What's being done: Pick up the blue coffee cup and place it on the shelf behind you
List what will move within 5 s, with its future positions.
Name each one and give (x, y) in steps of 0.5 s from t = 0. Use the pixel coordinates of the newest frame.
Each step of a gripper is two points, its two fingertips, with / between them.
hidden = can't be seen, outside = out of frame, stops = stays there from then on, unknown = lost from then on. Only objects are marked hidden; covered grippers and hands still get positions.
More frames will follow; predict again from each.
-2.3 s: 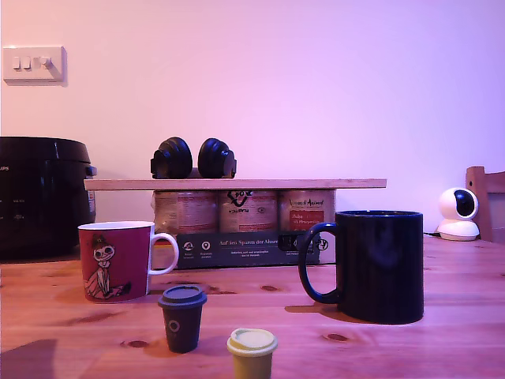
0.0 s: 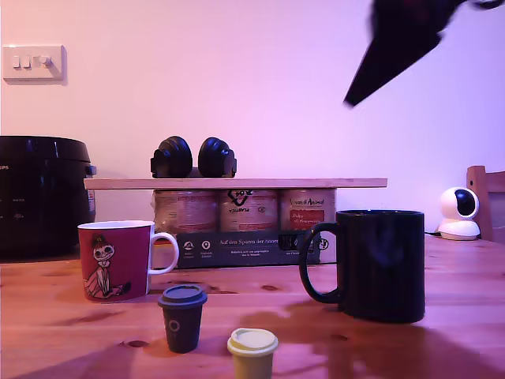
dark blue mug: (369, 267) (369, 267) (369, 267) (369, 267) (369, 267) (373, 266) (379, 264) (385, 262) (378, 256) (353, 246) (343, 259)
black robot gripper: (345, 103)/(350, 107) (329, 147)/(336, 153) (316, 169)/(325, 179) (309, 183)/(320, 198) (310, 222)/(323, 240) (317, 240)/(331, 260) (323, 241)/(334, 256) (328, 242)/(337, 251) (326, 233)/(334, 239) (311, 214)/(318, 220) (292, 239)/(298, 246)

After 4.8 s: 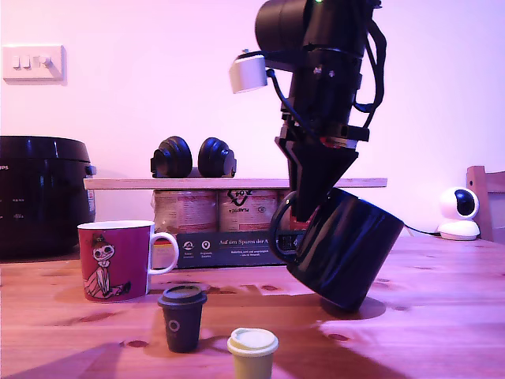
dark blue mug: (339, 248) (348, 265) (355, 268) (356, 268) (356, 268) (356, 268) (356, 268) (356, 268) (356, 268) (356, 269) (349, 246)
black robot gripper: (294, 215)/(301, 221) (292, 251)/(300, 260) (297, 251)/(308, 266) (281, 206)/(285, 215) (315, 185)/(331, 188) (358, 180)/(388, 177) (373, 201)/(404, 198) (381, 227)/(410, 223) (380, 240)/(400, 235) (393, 251)/(403, 247) (384, 227)/(392, 224)

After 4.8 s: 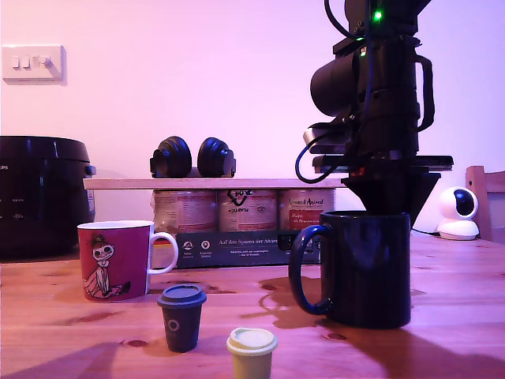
dark blue mug: (357, 270) (336, 207) (310, 137) (294, 110) (295, 95) (283, 99) (291, 115) (298, 130) (301, 138) (299, 143) (299, 146)
black robot gripper: (394, 251)/(402, 248) (368, 189)/(376, 187) (342, 128)/(349, 129) (324, 106)/(330, 108) (323, 95)/(329, 96) (312, 98)/(318, 99) (318, 112)/(325, 114) (325, 127)/(331, 128) (326, 129)/(332, 131) (322, 122)/(330, 124) (320, 118)/(328, 120)

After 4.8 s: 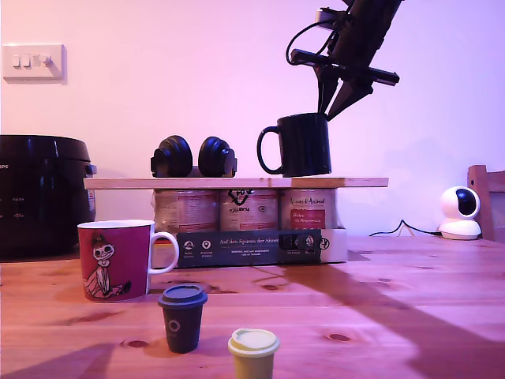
black robot gripper: (320, 118)/(328, 121) (319, 117)/(328, 119) (318, 115)/(328, 118) (321, 116)/(330, 118) (326, 108)/(333, 109) (341, 49)/(344, 50) (348, 12)/(351, 13) outside outside (371, 10)/(373, 13) outside

